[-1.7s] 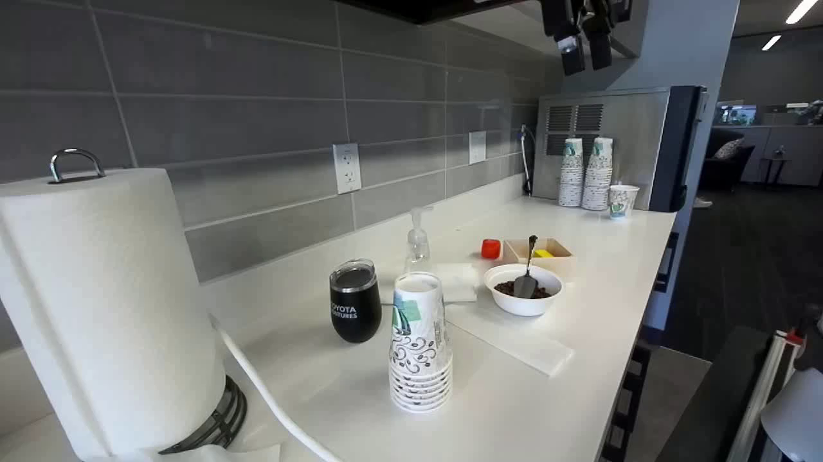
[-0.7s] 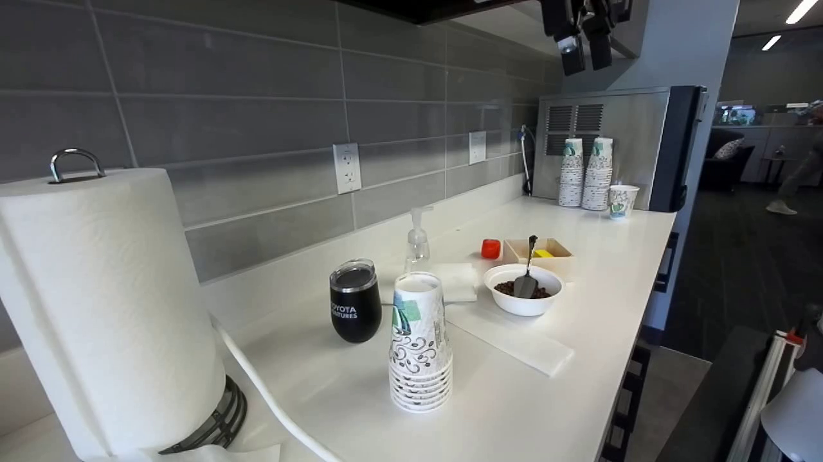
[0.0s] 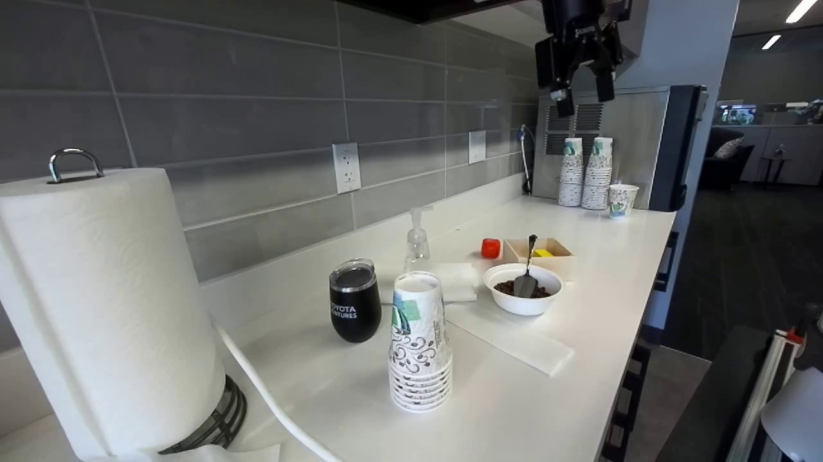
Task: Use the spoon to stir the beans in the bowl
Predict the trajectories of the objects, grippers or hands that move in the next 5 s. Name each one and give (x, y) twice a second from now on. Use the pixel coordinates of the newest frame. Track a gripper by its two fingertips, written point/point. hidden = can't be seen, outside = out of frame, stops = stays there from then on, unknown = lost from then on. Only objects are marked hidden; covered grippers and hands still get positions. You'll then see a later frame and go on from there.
gripper: (606, 102)/(569, 117) (586, 162)/(544, 172) (560, 203)/(519, 206) (556, 222)/(516, 222) (564, 232)/(524, 232) (570, 243)/(530, 243) (564, 245)/(525, 244) (555, 246)/(518, 245) (541, 253)/(526, 252) (525, 244)/(524, 244) (521, 237)/(520, 237)

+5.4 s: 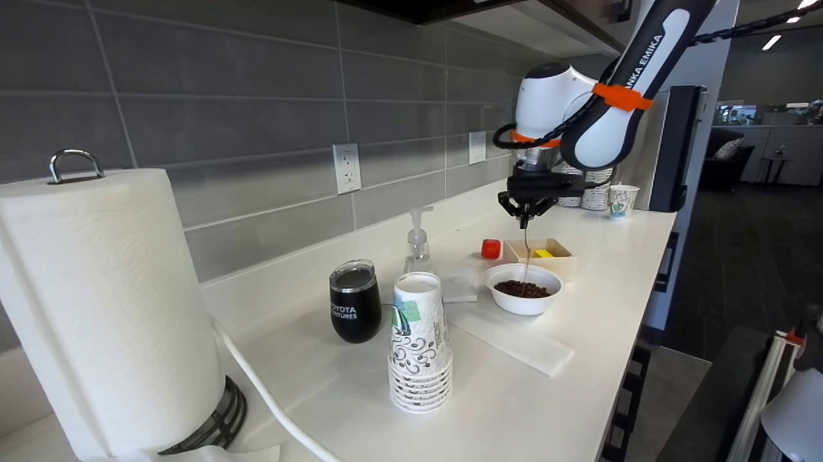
gripper: (522, 225)/(521, 225) (534, 221)/(533, 221) (540, 225)/(538, 225) (531, 223)/(530, 223) (529, 214)/(528, 215) (532, 206)/(531, 206) (531, 207)/(530, 207) (530, 217)/(529, 217) (523, 216)/(522, 217) (515, 210)/(514, 210) (514, 198)/(513, 198)

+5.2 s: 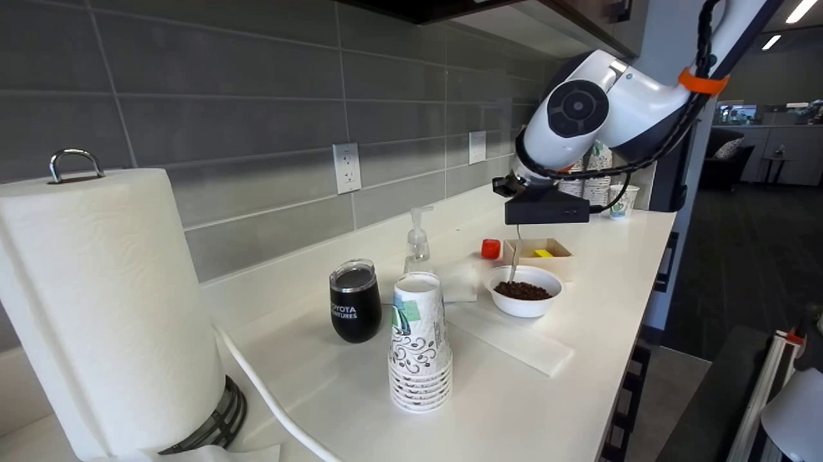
metal spoon: (516, 257) (522, 259) (528, 261) (531, 263) (525, 263) (520, 263) (520, 262) (530, 261) (540, 262) (539, 264) (527, 266)
gripper: (514, 196)/(513, 196) (515, 199)/(514, 199) (516, 205)/(515, 205) (520, 213)/(519, 213) (518, 219)/(517, 219) (511, 213)/(509, 213) (511, 202)/(510, 202) (514, 198)/(513, 198) (520, 205)/(519, 205) (519, 216)/(518, 216) (512, 213)/(511, 213)

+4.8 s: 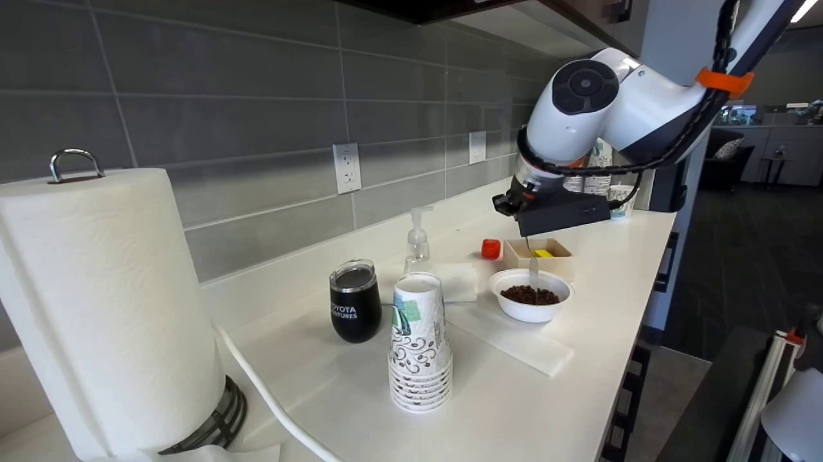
white bowl of beans: (530, 294) (530, 294) (530, 294) (531, 294) (529, 296) (519, 298) (513, 299) stops
gripper: (516, 216)/(515, 216) (508, 205)/(507, 205) (512, 197)/(511, 198) (522, 209)/(521, 209) (527, 211)/(526, 211) (529, 217)/(528, 217) (531, 217)/(529, 217) (528, 217)/(527, 217) (525, 217)/(524, 217) (537, 220)/(536, 220) (548, 238)/(546, 238)

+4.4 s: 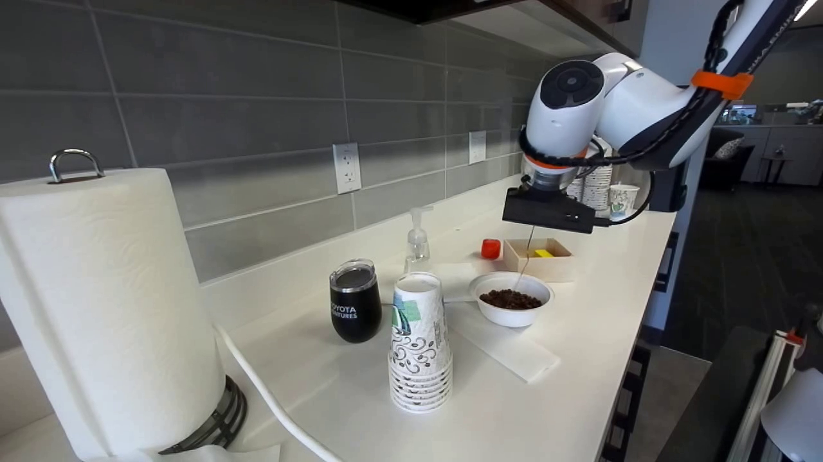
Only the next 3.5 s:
metal spoon: (525, 266) (527, 270) (530, 275) (528, 278) (526, 281) stops
gripper: (533, 219)/(532, 219) (548, 234)/(547, 234) (544, 245)/(543, 245) (550, 252)/(540, 250) (561, 253)/(527, 247) (561, 251)/(519, 244) (551, 245)/(507, 241) (566, 228)/(518, 231)

